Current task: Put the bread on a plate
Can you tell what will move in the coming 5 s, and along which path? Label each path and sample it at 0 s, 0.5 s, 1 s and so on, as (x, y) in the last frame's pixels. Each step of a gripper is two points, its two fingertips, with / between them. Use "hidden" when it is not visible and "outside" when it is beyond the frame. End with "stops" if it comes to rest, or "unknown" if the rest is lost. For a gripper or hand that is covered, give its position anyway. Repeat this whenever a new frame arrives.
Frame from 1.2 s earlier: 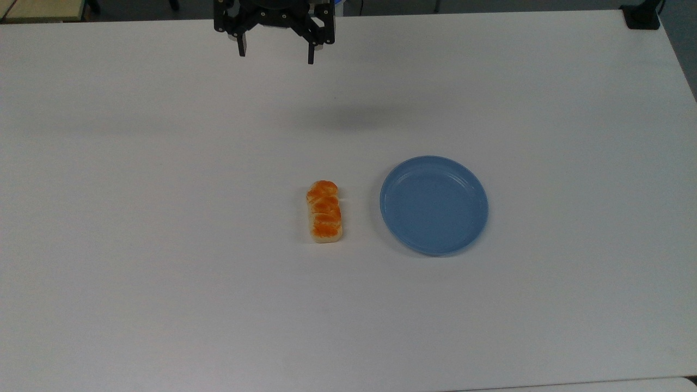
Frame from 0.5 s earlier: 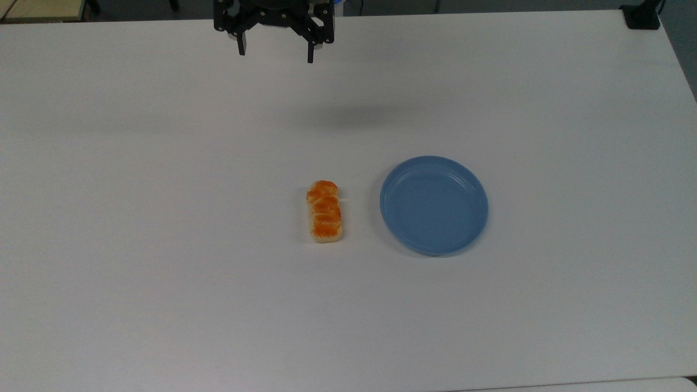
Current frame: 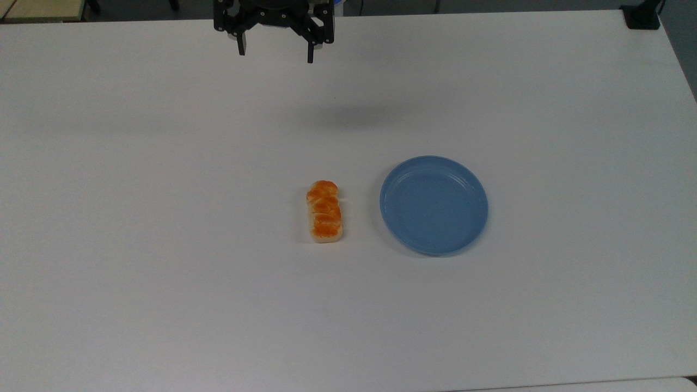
bread loaf: (325, 211) (325, 211) (325, 211) (325, 211) (325, 211) (325, 211) (323, 211) (318, 211) (325, 211) (392, 196) (423, 199)
gripper: (246, 52)/(307, 58) (245, 54)/(305, 60) (242, 75)/(301, 81) (241, 115)/(298, 120) (249, 160)/(302, 164) (277, 193)/(326, 197) (303, 206)/(350, 208) (301, 216)/(336, 218) (310, 218)/(337, 220) (390, 197)/(416, 196) (412, 208)/(442, 209)

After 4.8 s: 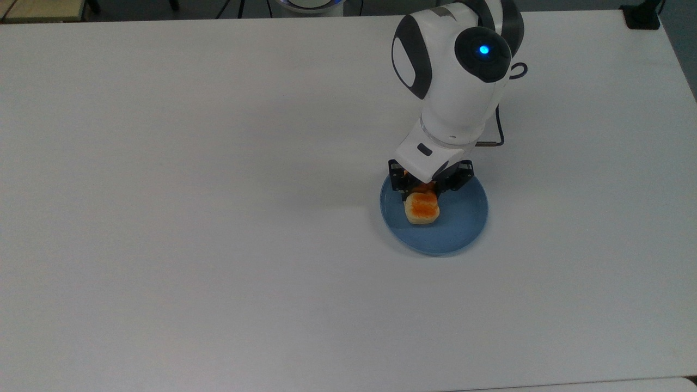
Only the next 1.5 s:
bread loaf: (421, 194) (424, 207) stops
gripper: (407, 198)/(434, 198) (407, 208)/(453, 209) (345, 150)/(398, 153) (231, 47)/(294, 53)

